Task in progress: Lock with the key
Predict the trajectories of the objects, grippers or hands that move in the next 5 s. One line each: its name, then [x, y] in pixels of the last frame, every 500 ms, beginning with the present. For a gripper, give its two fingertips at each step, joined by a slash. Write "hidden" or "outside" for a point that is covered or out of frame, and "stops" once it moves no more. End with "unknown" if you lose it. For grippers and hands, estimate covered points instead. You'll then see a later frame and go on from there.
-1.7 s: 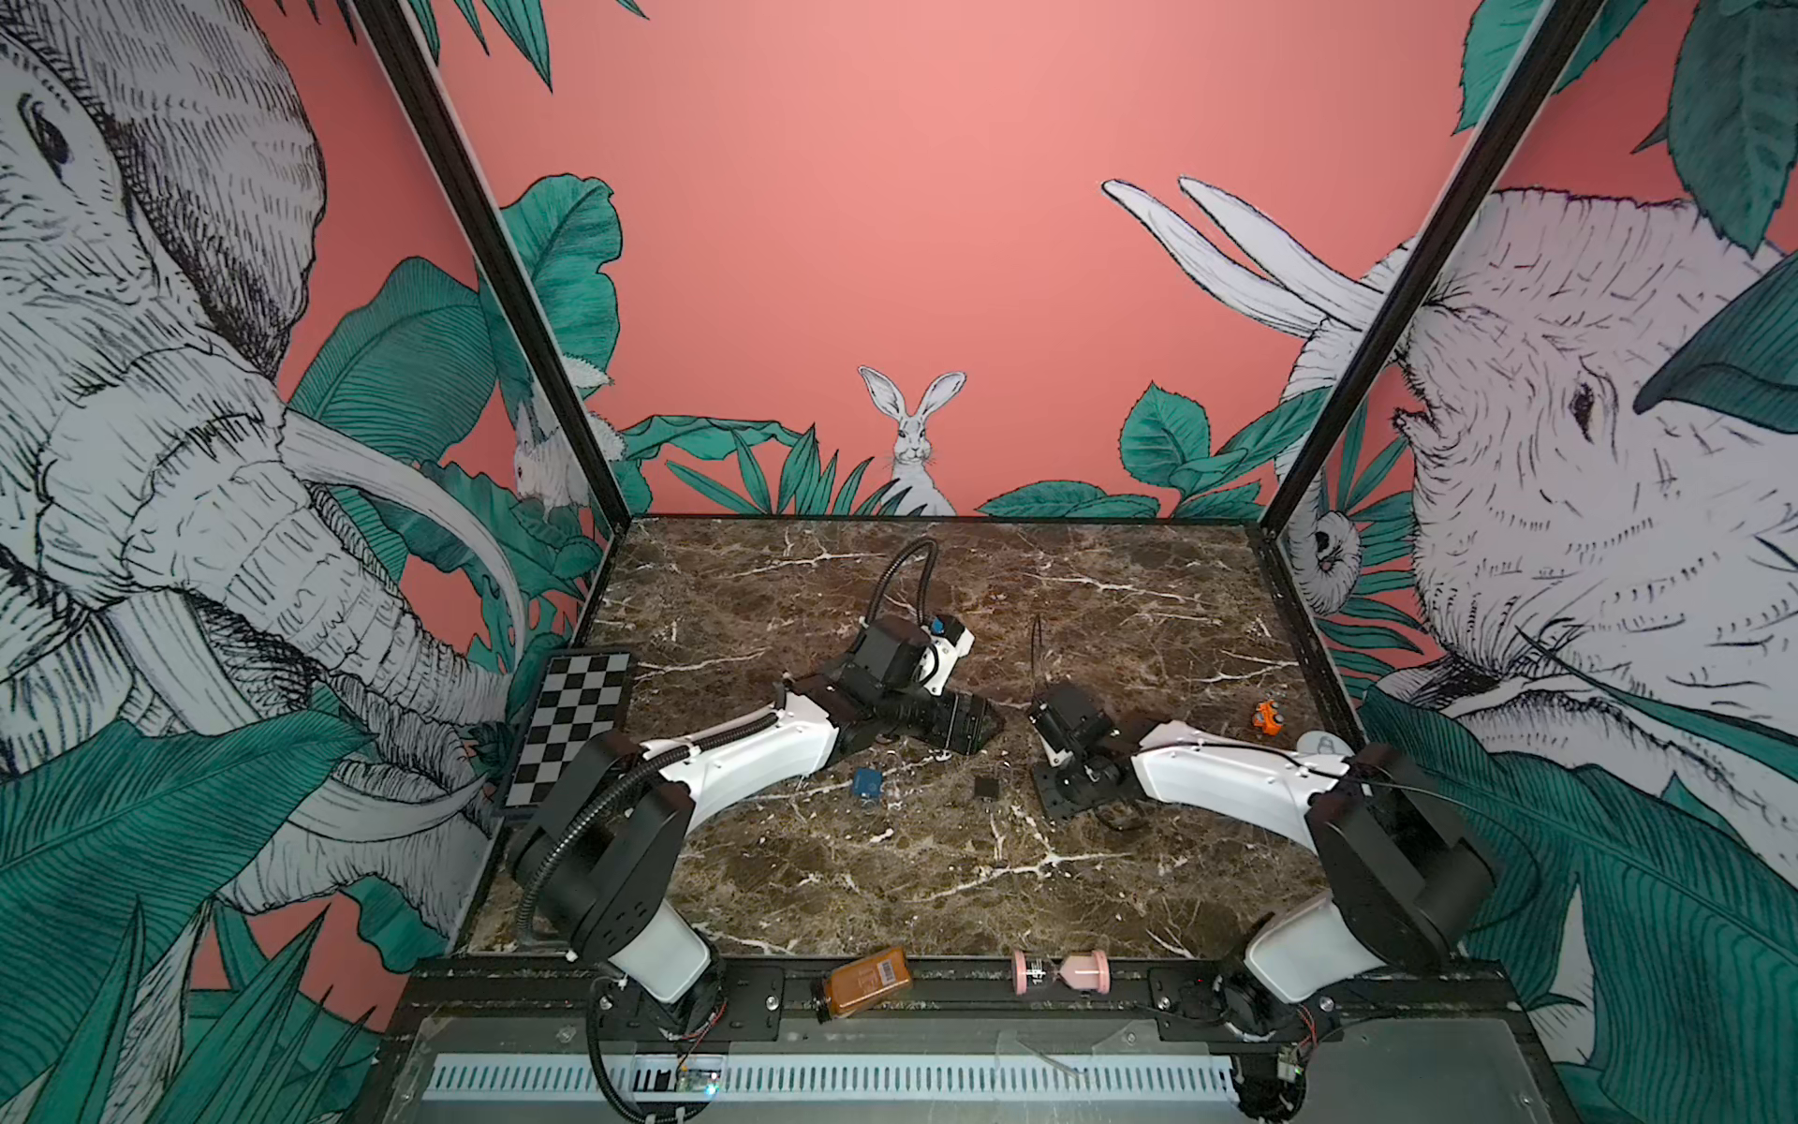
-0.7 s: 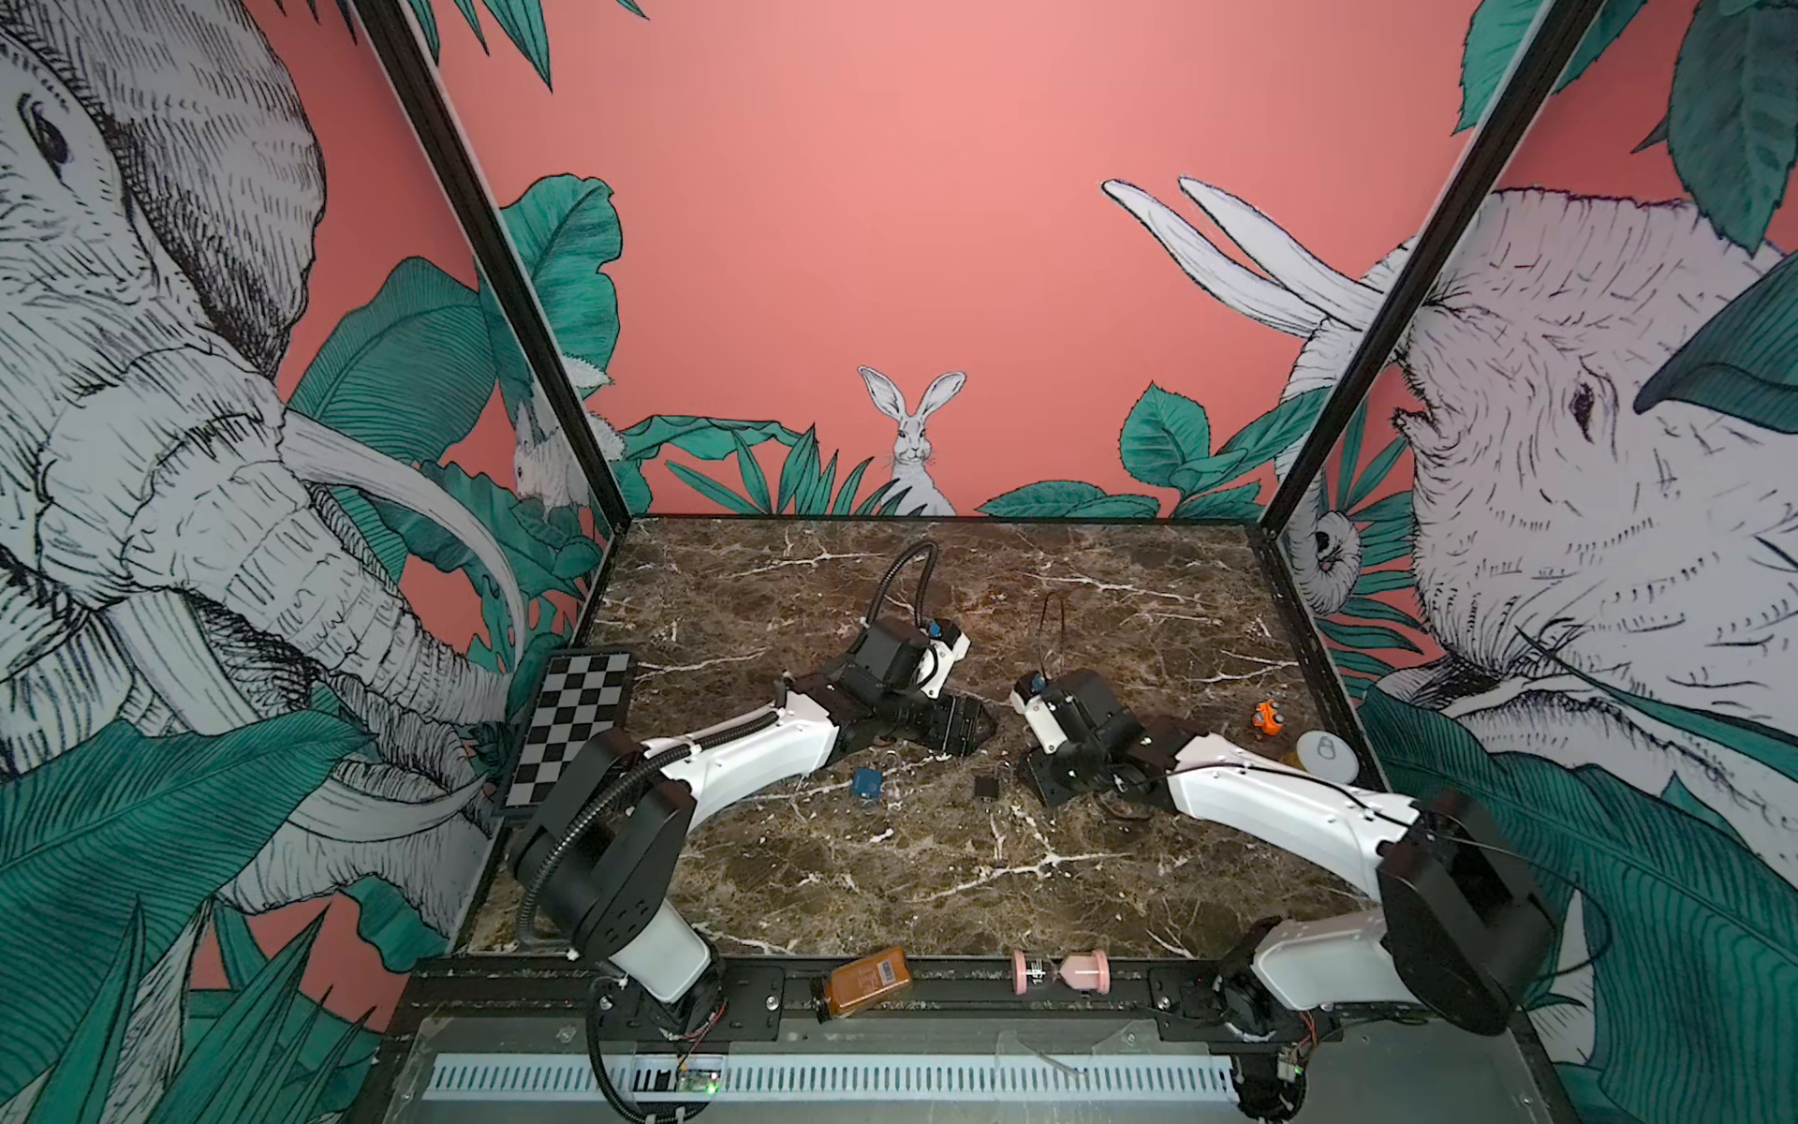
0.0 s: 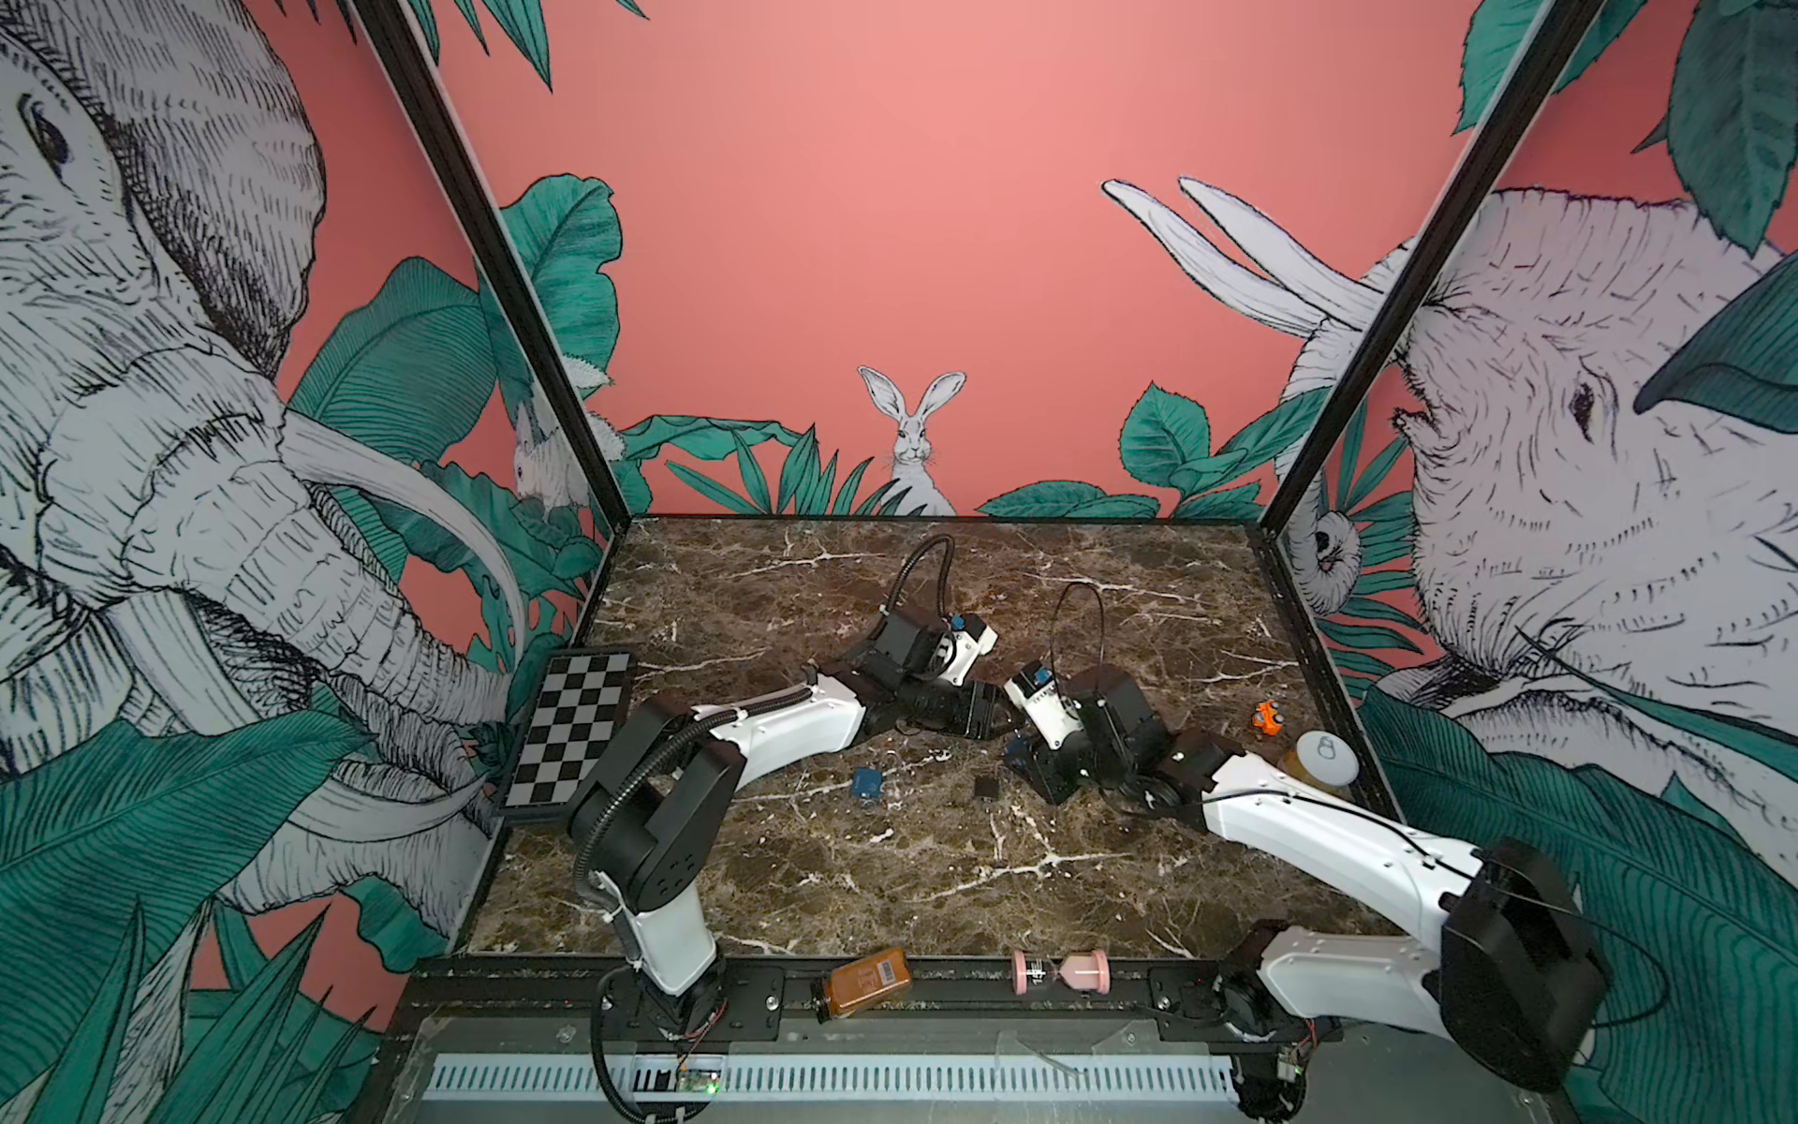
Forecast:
blue padlock with key: [1023, 750] [1018, 750] [1025, 714] [1035, 673] [1044, 632] [1050, 617] [1059, 612] [1068, 610] [1068, 612] [1069, 624] [1075, 646]
robot's left gripper: [994, 717]/[1020, 720] [1007, 713]/[1026, 715] [1017, 715]/[1021, 715] [1006, 717]/[1008, 716] [1026, 593]/[1027, 591] [1027, 577]/[1027, 575] [1039, 575]/[1039, 573] [1048, 571]/[1048, 569] [1057, 579]/[1057, 577] [1059, 591]/[1059, 573] [962, 582]/[1007, 586]
robot's right gripper: [1005, 760]/[1021, 748] [1002, 762]/[1018, 749] [1000, 762]/[1015, 750] [1014, 712]/[1043, 697] [1066, 631]/[1100, 616] [1076, 651]/[1094, 637] [1070, 631]/[1094, 608] [1063, 623]/[1069, 616] [1063, 622]/[1073, 613] [1067, 630]/[1071, 627] [1077, 645]/[1081, 645]

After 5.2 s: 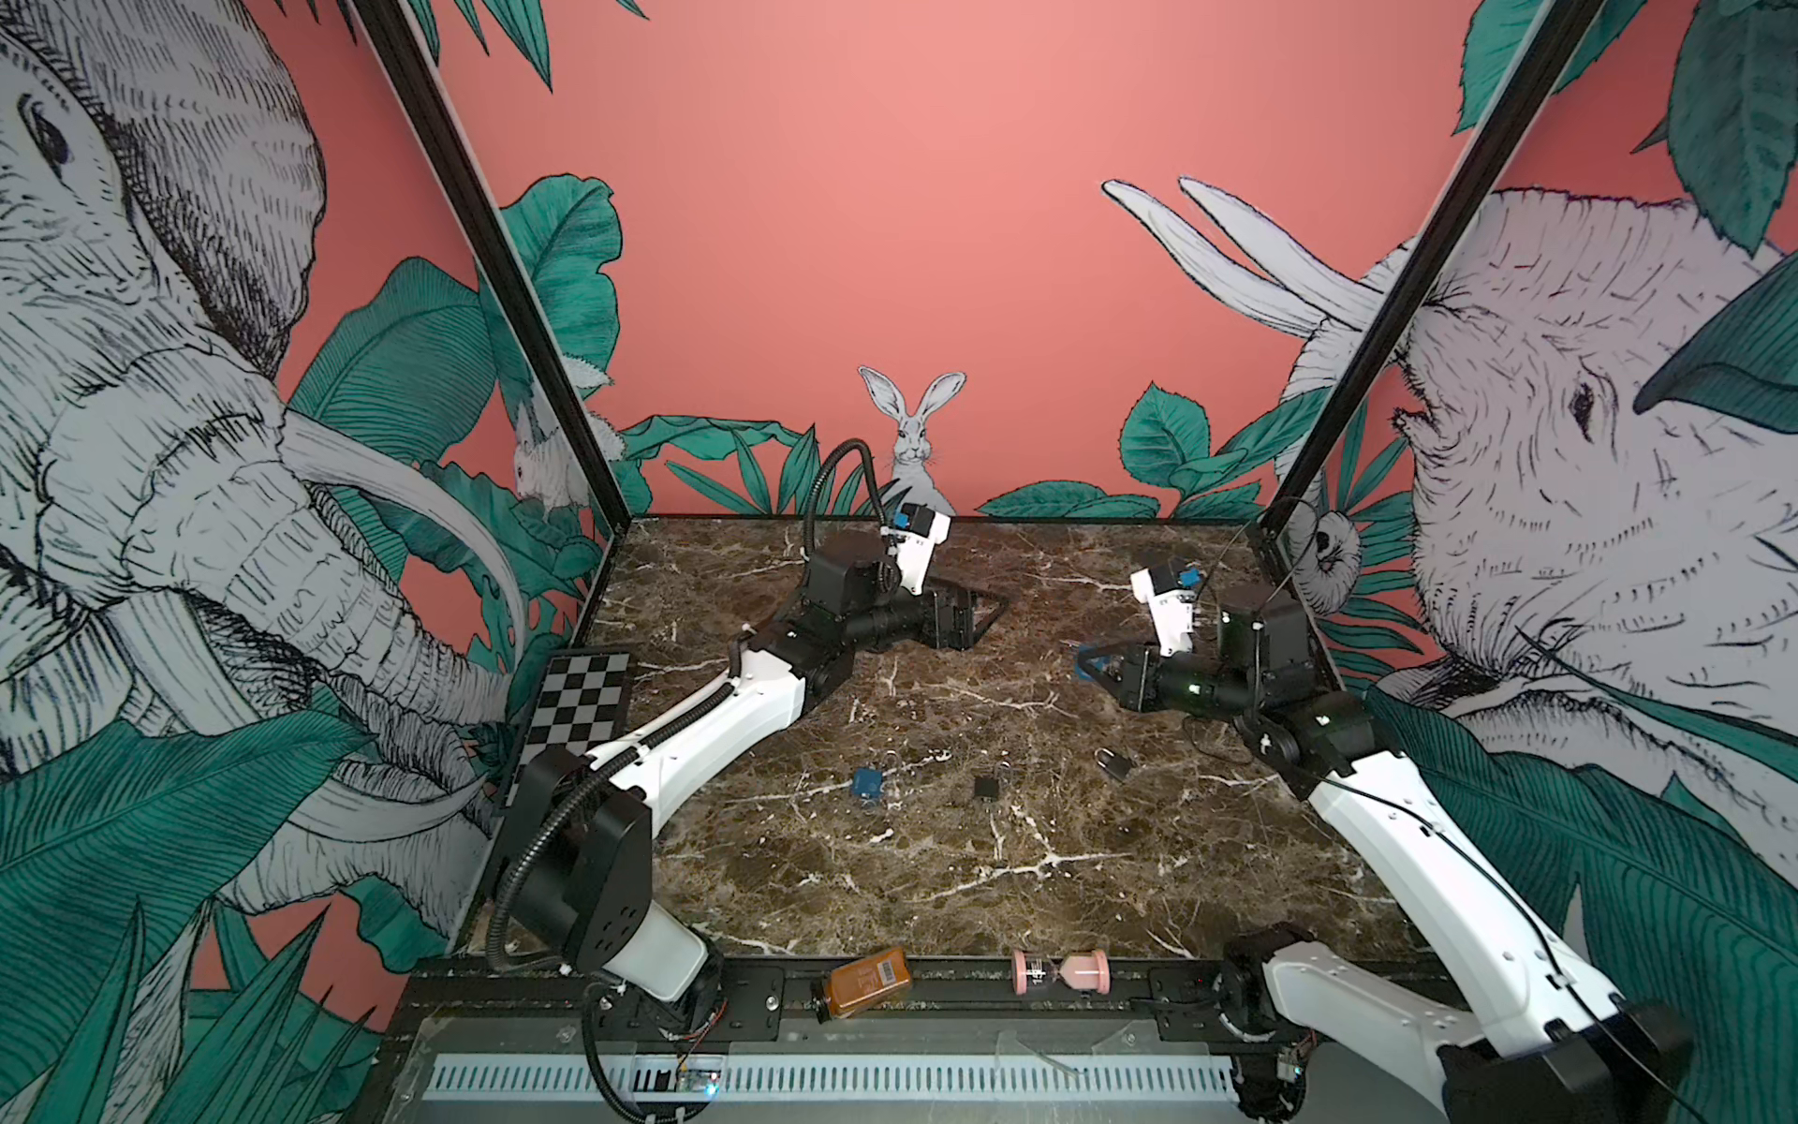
blue padlock with key: [1082, 660] [1070, 691] stops
robot's left gripper: [957, 586]/[1003, 600] [967, 624]/[1004, 649] [983, 642]/[1003, 678] [1014, 654]/[1033, 684] [1035, 661]/[1048, 683] [1040, 668]/[1046, 678] stops
robot's right gripper: [1080, 658]/[1084, 658] [1069, 684]/[1073, 685] stops

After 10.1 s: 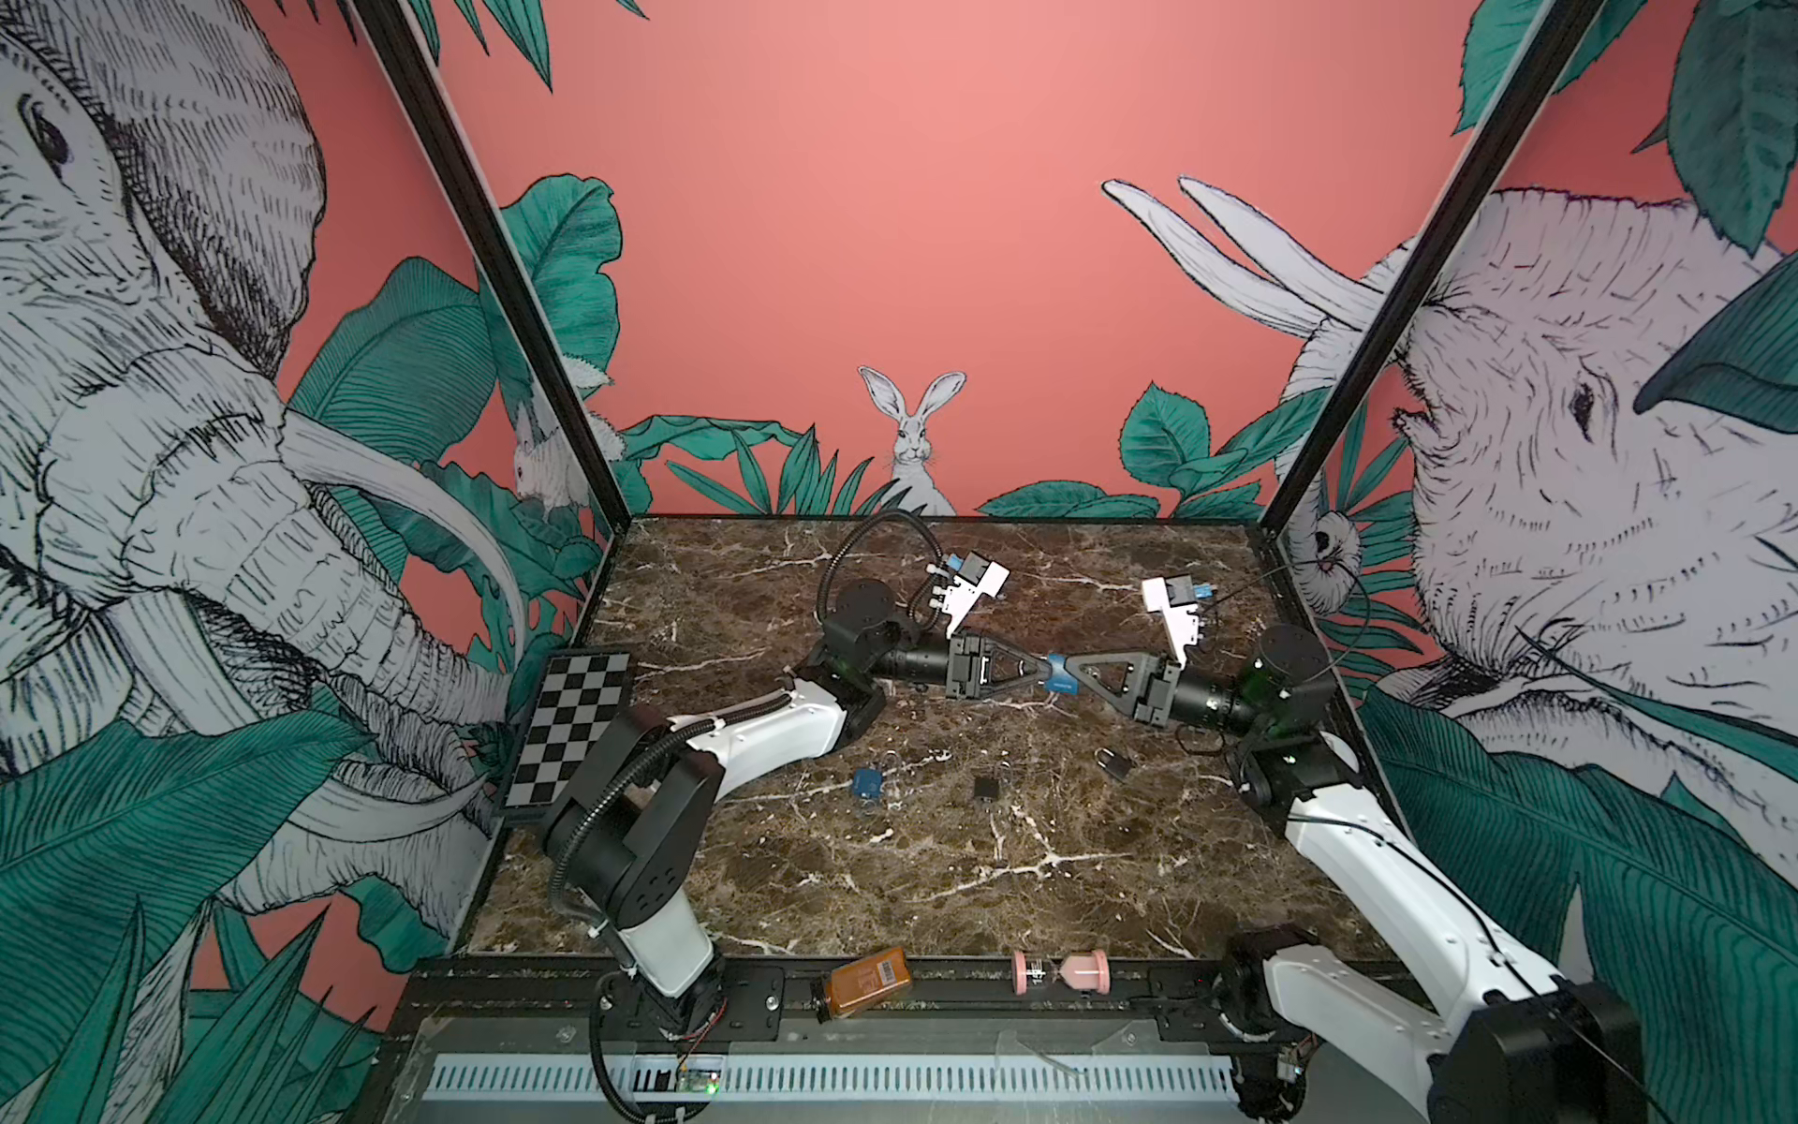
blue padlock with key: [1056, 674] [1059, 674] [1056, 672] [1038, 676] [1033, 680] [1037, 686] [1037, 686] [1034, 683] [1040, 713] [1052, 754] [1062, 787]
robot's left gripper: [1046, 668]/[1046, 671] [1060, 677]/[1061, 679] [1052, 672]/[1054, 674] [1029, 666]/[1028, 670] [1033, 681]/[1032, 687] [1035, 683]/[1033, 688] [1035, 683]/[1034, 688] [1034, 679]/[1033, 684] [1029, 670]/[1031, 674] [1059, 776]/[1061, 780] [1059, 789]/[1060, 792]
robot's right gripper: [1068, 665]/[1068, 664] [1068, 665]/[1068, 664] [1096, 653]/[1101, 650] [1117, 669]/[1120, 662] [1084, 691]/[1084, 683] [1073, 695]/[1073, 690] [1062, 691]/[1062, 690] [1068, 691]/[1068, 691] [1106, 664]/[1106, 664] [1109, 737]/[1110, 737] [1105, 761]/[1105, 761]

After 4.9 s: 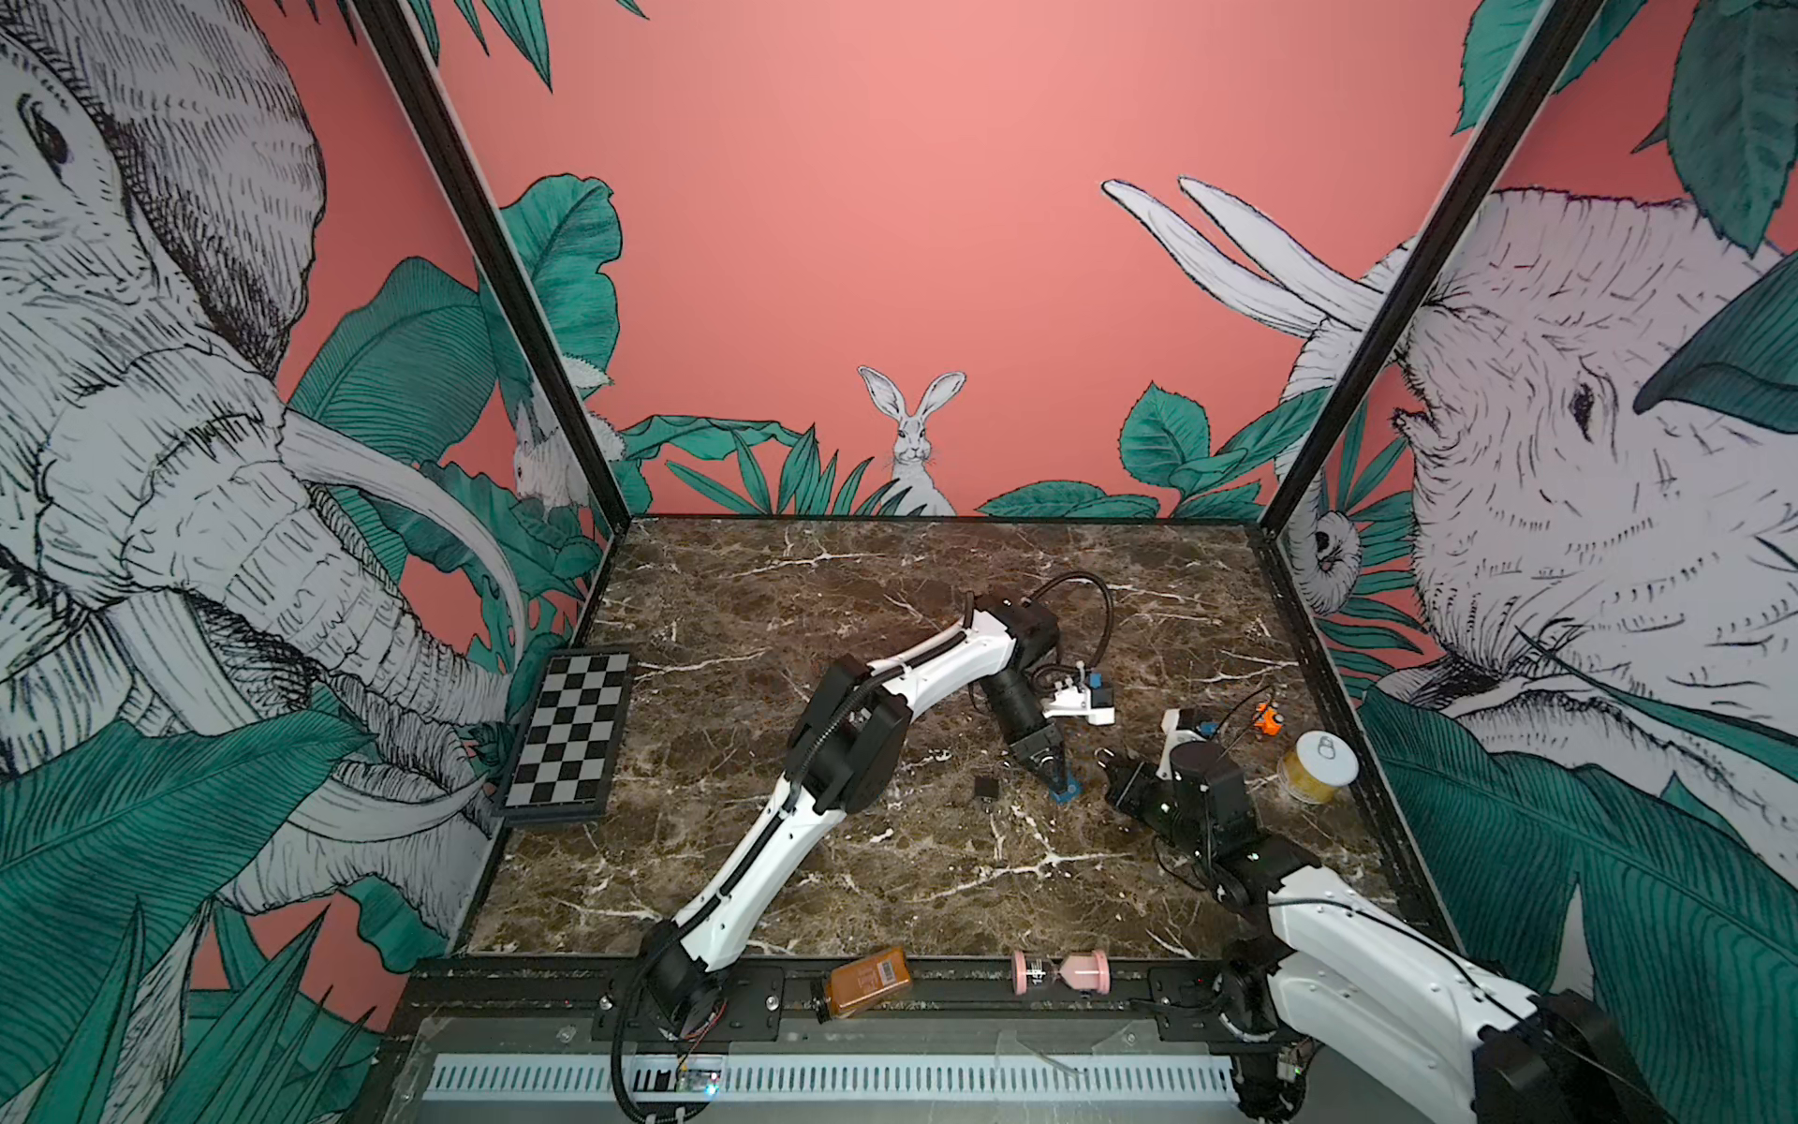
robot's left gripper: [1060, 785]/[1062, 789] [1060, 788]/[1063, 792] [1060, 774]/[1067, 787] [1052, 723]/[1073, 766] [992, 632]/[1034, 671] [989, 637]/[1034, 674] [941, 649]/[994, 684] [869, 663]/[926, 682] [855, 689]/[912, 703] stops
robot's right gripper: [1108, 764]/[1108, 764] [1088, 756]/[1088, 756] [1081, 764]/[1081, 764] [1080, 764]/[1080, 764] [1080, 766]/[1080, 766] [1082, 764]/[1091, 770] [1073, 719]/[1087, 723] [987, 727]/[1012, 725] [966, 759]/[993, 757] [970, 781]/[1001, 780] [973, 789]/[1000, 790]

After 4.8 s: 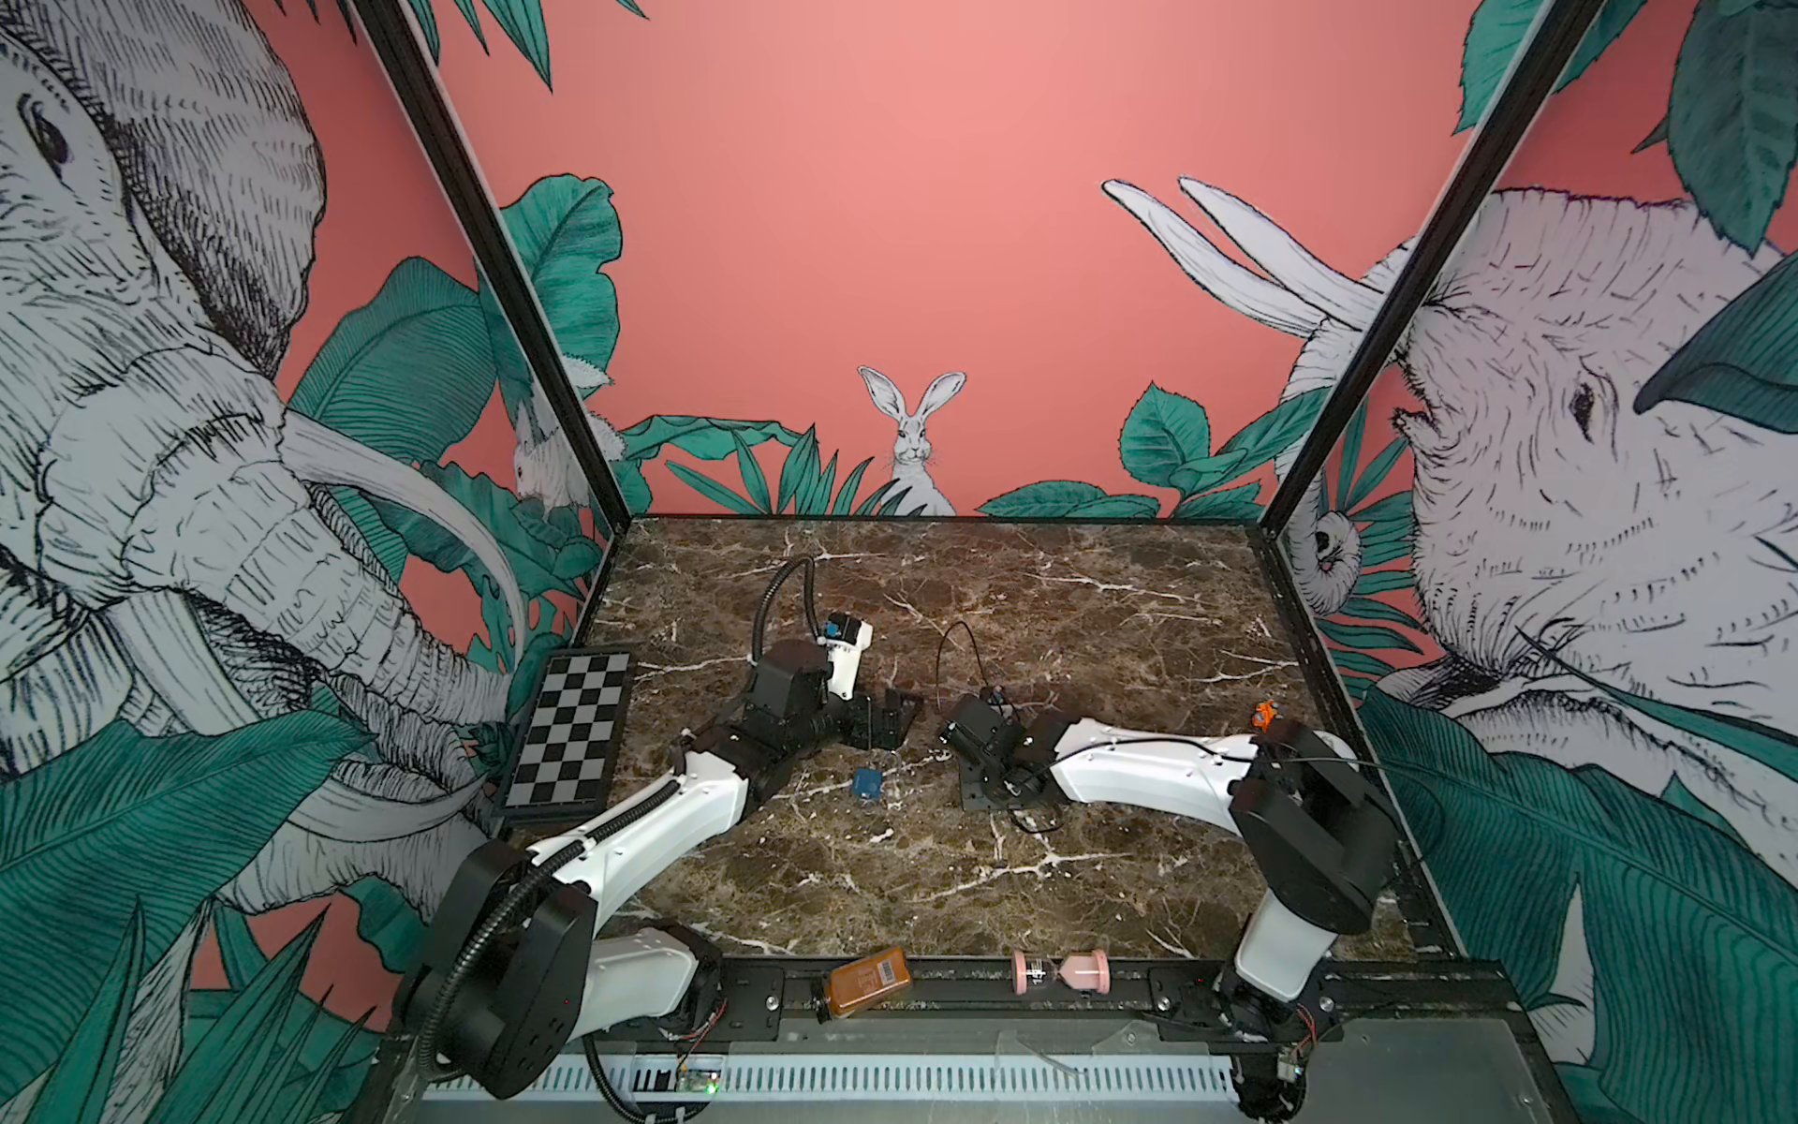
small black padlock: hidden hidden hidden hidden hidden hidden hidden hidden [962, 684] [958, 643] [959, 641]
robot's left gripper: [863, 688]/[917, 699] [865, 691]/[918, 702] [865, 693]/[917, 704] [862, 705]/[912, 714] [904, 724]/[944, 729] [949, 723]/[973, 723] [974, 719]/[978, 719] [978, 715]/[978, 715] [949, 642]/[950, 641] [944, 609]/[944, 607] [944, 604]/[944, 603]
robot's right gripper: [971, 787]/[1001, 787] [972, 790]/[997, 790] [974, 791]/[996, 790] [971, 794]/[989, 791] [974, 775]/[988, 765] [959, 773]/[973, 761] [959, 765]/[973, 754] [957, 759]/[980, 744] [998, 692]/[1025, 678] [985, 657]/[1004, 633] [968, 667]/[980, 649]

